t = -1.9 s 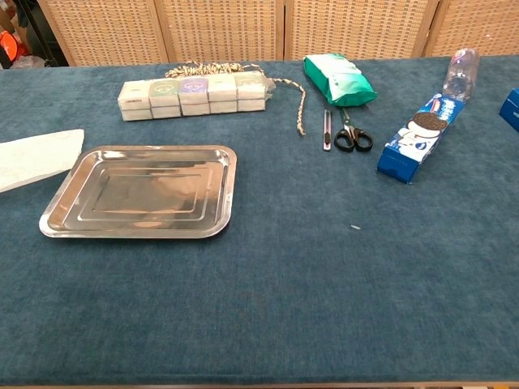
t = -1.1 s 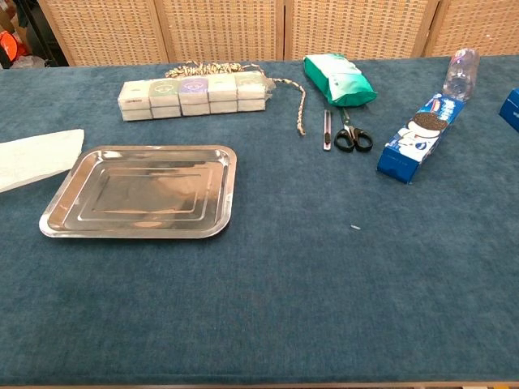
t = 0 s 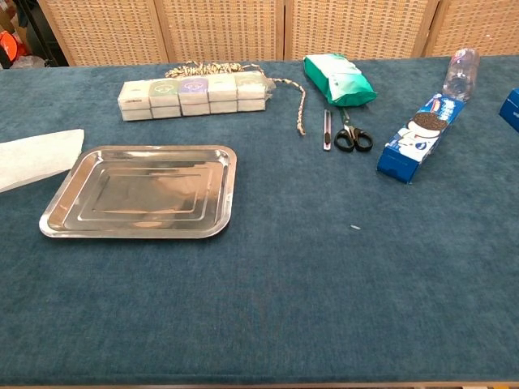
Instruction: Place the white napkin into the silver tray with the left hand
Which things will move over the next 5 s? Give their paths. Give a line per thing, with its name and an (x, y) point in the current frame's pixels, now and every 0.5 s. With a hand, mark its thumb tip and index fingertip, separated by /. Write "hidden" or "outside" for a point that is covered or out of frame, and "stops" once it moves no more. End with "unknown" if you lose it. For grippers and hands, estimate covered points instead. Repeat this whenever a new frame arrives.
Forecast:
white napkin: (24, 160) (24, 160) (24, 160) (24, 160) (24, 158) (24, 152) (24, 152) (42, 138) (79, 133) (108, 147) (134, 155)
left robot hand: outside (5, 195)/(15, 167) (9, 200)/(26, 175) (6, 200)/(22, 177) (4, 190)/(15, 174) (5, 169)/(11, 160) (0, 161)/(0, 153) (16, 135)/(19, 128) (56, 124)/(59, 116) (98, 153)/(100, 144) (136, 169)/(137, 161)

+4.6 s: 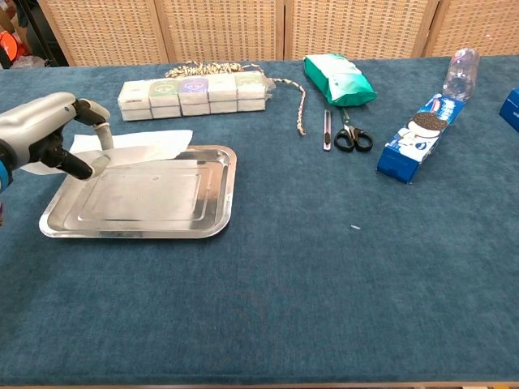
white napkin: (114, 150) (139, 156) (151, 165) (161, 173) (155, 177) (155, 184) (157, 188) (157, 188) (157, 188) (157, 188) (152, 190)
left robot hand: (107, 159)/(109, 150) (144, 172)/(144, 164) (155, 188)/(156, 179) (163, 202)/(165, 194) (151, 207)/(153, 200) (154, 219)/(153, 202) (170, 215)/(167, 180) (185, 197)/(181, 156) (184, 197)/(184, 168) (177, 213)/(181, 188) (170, 229)/(175, 203)

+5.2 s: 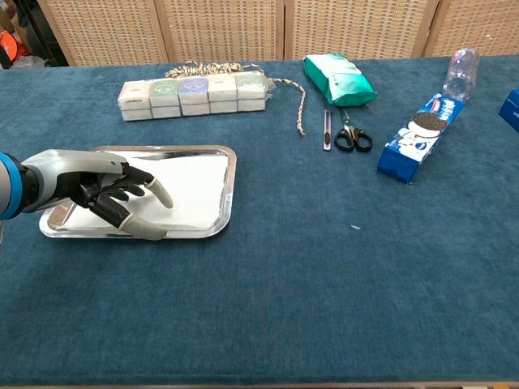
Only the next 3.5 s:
left robot hand: (165, 233)/(170, 207) (165, 233)/(170, 206) (160, 232)/(164, 206) (174, 205)/(179, 180) (138, 121)/(151, 94) (18, 113)/(36, 80) outside outside

